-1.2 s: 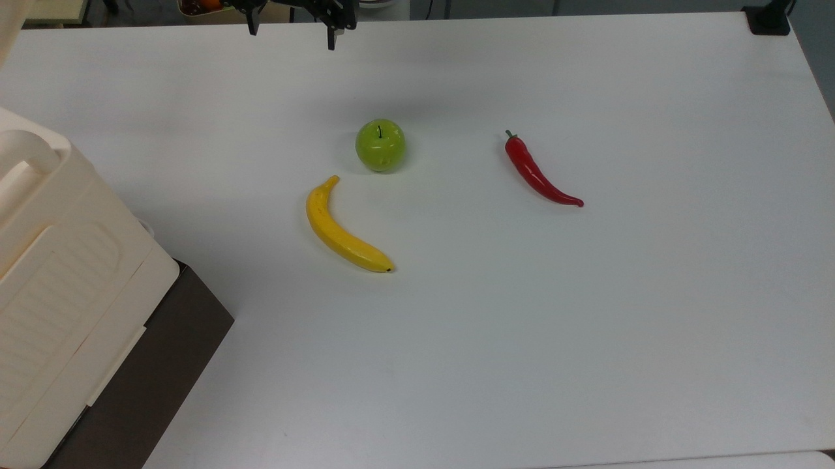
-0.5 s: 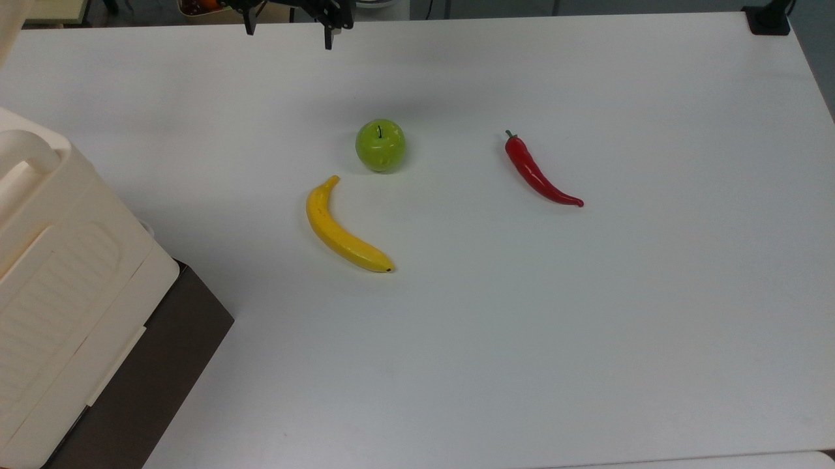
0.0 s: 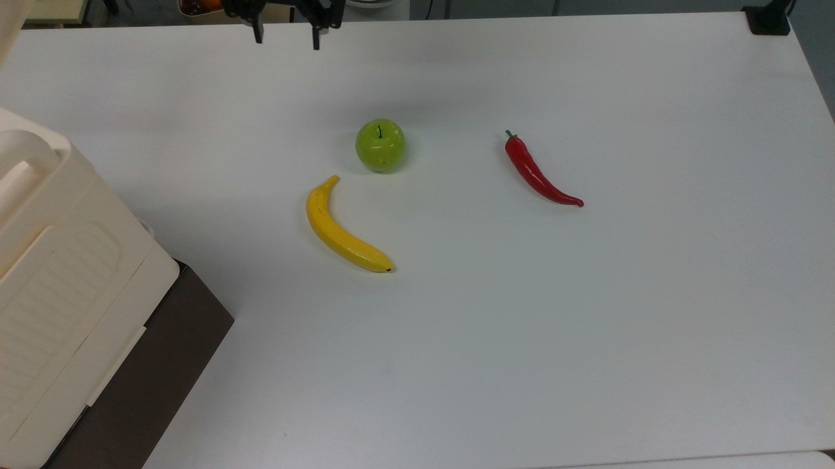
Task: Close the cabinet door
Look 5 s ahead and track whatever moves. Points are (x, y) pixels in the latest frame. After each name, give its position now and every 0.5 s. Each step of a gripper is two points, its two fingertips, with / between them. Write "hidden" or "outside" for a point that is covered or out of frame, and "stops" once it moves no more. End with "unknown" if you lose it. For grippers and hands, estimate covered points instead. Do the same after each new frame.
cream cabinet door: (10, 22) (10, 22) (10, 22) (10, 22) (10, 22) (10, 22) (20, 30) (45, 54) (76, 86) hidden hidden
gripper: (263, 42)/(316, 48) (285, 48)/(286, 48) (204, 18)/(205, 19) outside outside outside outside outside (35, 49)/(35, 49) (76, 112)/(77, 112) (193, 145)/(194, 145)

